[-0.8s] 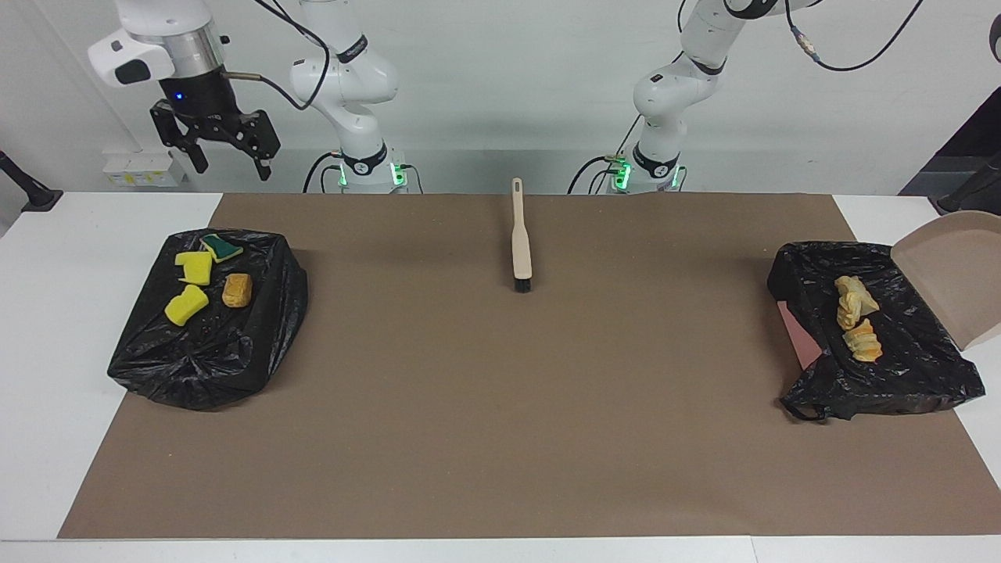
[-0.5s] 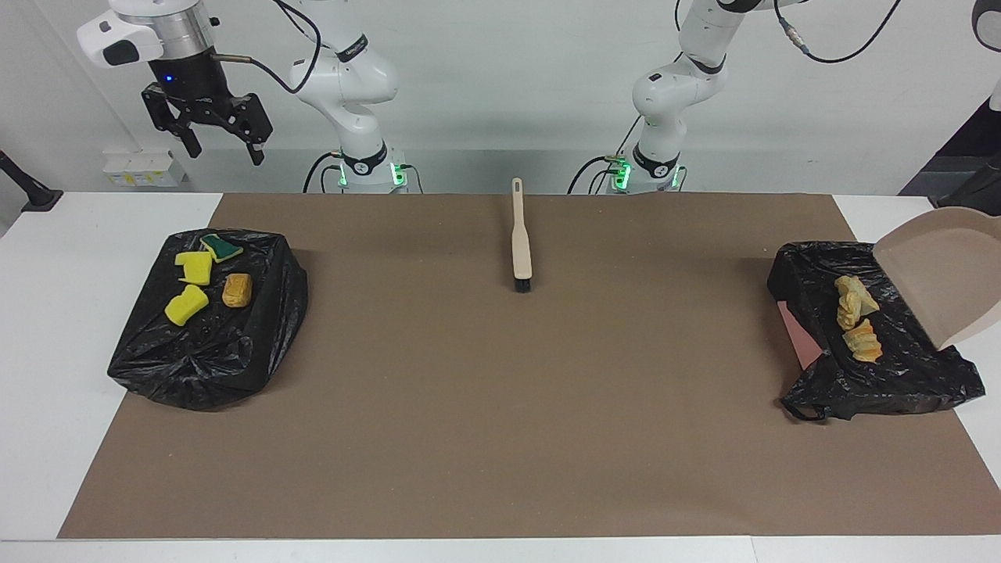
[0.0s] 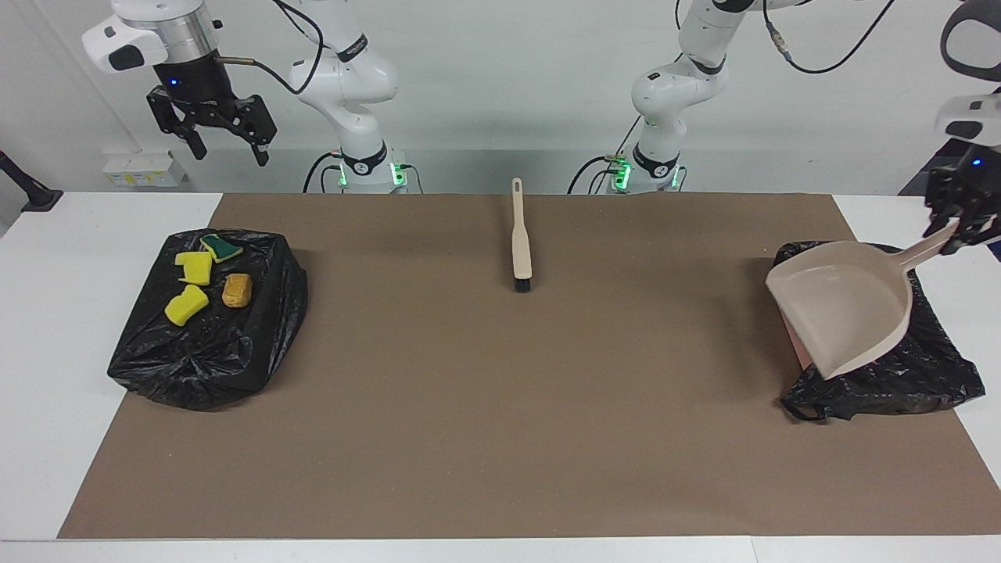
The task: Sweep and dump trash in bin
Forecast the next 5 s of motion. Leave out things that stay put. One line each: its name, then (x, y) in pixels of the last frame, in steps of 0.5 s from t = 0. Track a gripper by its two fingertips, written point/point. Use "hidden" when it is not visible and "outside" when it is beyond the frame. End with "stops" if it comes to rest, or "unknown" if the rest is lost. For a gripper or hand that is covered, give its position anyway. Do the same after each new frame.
beige dustpan: (848, 303) (771, 324) (715, 339) (623, 360) (585, 367) (562, 369) (544, 371) stops
robot's left gripper: (925, 239)/(939, 252) (794, 282)/(806, 297) (699, 290)/(713, 304) (641, 287)/(657, 296) (590, 291)/(606, 295) (548, 297)/(563, 299) (534, 300)/(560, 303) (542, 299)/(585, 300) (605, 305)/(652, 306) (703, 294)/(755, 299) (732, 249)/(787, 255)

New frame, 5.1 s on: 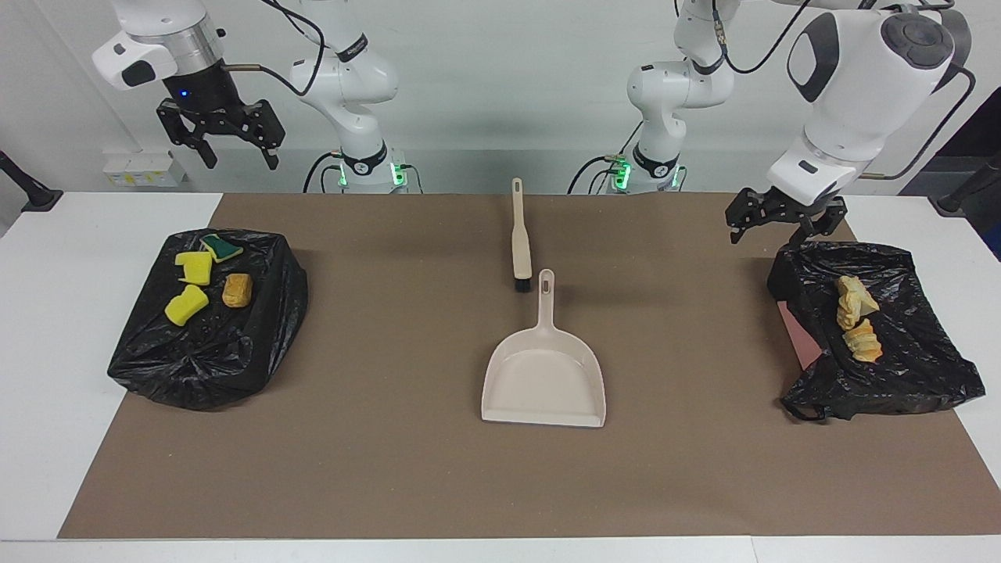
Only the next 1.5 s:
robot's left gripper: (736, 240)/(791, 245) (741, 219)/(797, 225) (743, 211)/(799, 218) (752, 211)/(806, 217)

